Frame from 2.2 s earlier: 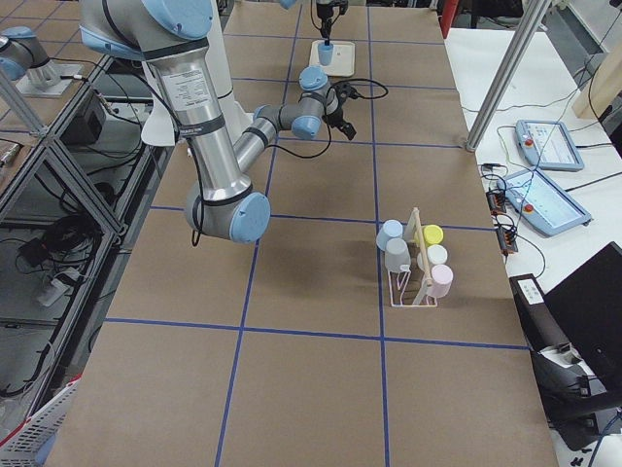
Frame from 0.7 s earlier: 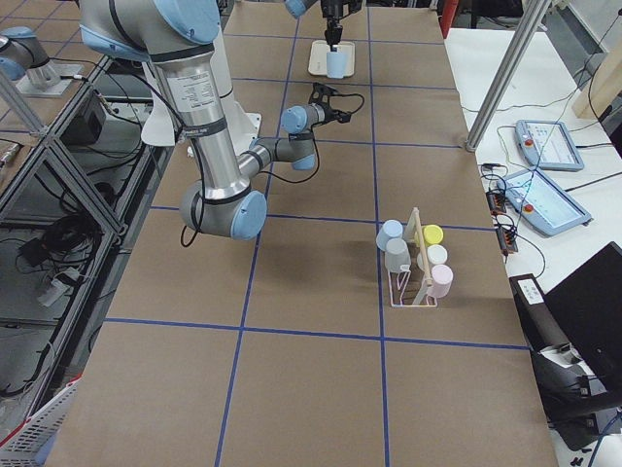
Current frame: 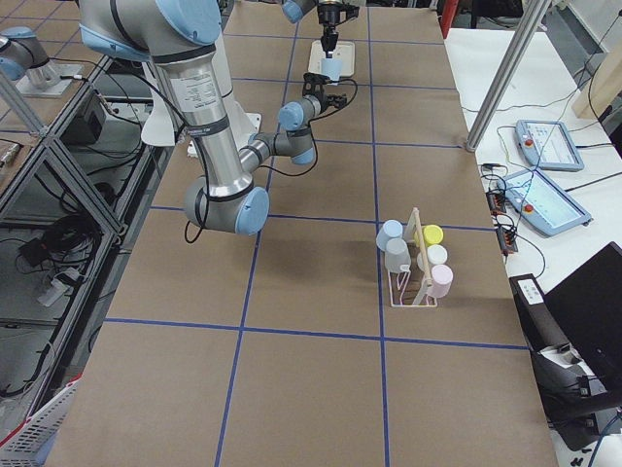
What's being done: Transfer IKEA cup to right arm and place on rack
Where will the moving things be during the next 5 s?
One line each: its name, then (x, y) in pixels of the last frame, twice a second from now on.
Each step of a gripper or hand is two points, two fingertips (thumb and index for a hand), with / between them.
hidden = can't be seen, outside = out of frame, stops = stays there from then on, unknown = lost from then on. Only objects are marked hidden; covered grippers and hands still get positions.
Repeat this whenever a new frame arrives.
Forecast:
light blue cup: (330, 69) (331, 72) (331, 75) (332, 78) (333, 79) (337, 86) (342, 99) (348, 117) (354, 141) (361, 181) (370, 207)
robot's left gripper: (330, 64)/(330, 64) (329, 66)/(329, 66) (330, 68)/(330, 68) (332, 71)/(332, 71) (332, 72)/(332, 72) (331, 68)/(336, 67) (337, 66)/(343, 66) (346, 62)/(349, 68) (354, 51)/(352, 61) stops
robot's right gripper: (325, 92)/(344, 96) (322, 88)/(342, 92) (322, 87)/(342, 91) (322, 85)/(342, 88) (325, 84)/(342, 86) (328, 90)/(343, 92) (338, 106)/(352, 107) (342, 121)/(357, 122) (344, 149)/(361, 146) (349, 193)/(371, 187) (359, 222)/(383, 214)

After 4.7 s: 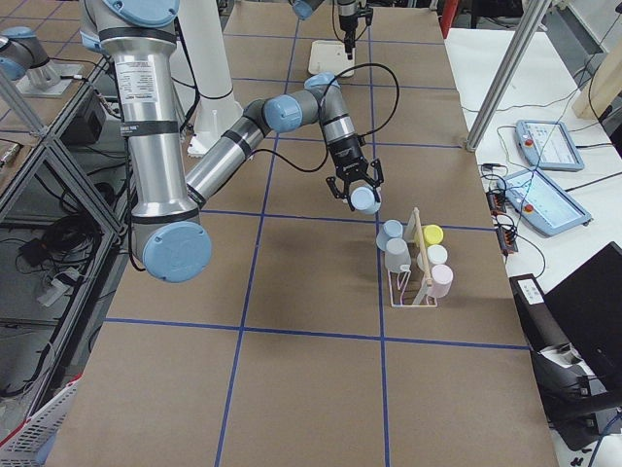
light blue cup: (364, 199) (376, 215) (387, 230) (399, 245) (412, 259) (411, 266) (410, 272) (409, 277) stops
person's hand: outside outside outside outside outside outside outside (49, 352)/(60, 356) (50, 357)/(60, 361) (50, 363)/(59, 367) (53, 370)/(62, 374)
robot's right gripper: (355, 210)/(377, 203) (365, 225)/(388, 216) (378, 241)/(400, 230) (397, 267)/(417, 253) (409, 273)/(427, 258) (414, 275)/(433, 262) (414, 276)/(433, 262) (412, 276)/(434, 259) (413, 272)/(435, 255) (404, 262)/(431, 246) (372, 250)/(406, 248)

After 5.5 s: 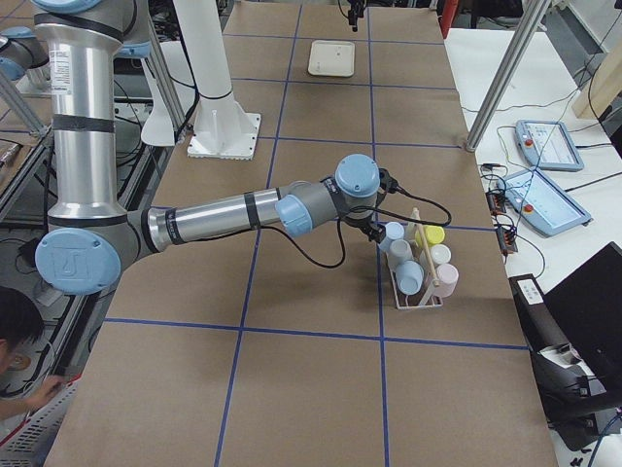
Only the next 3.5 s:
person's hand: (56, 377)/(65, 381) outside outside outside outside outside (68, 393)/(80, 381) (76, 390)/(83, 380)
robot's left gripper: (362, 20)/(356, 32) outside/(357, 7) outside outside outside stops
robot's right gripper: (345, 219)/(371, 238) (327, 240)/(343, 268) (319, 292)/(329, 323) (317, 302)/(322, 336) (322, 297)/(325, 331) stops

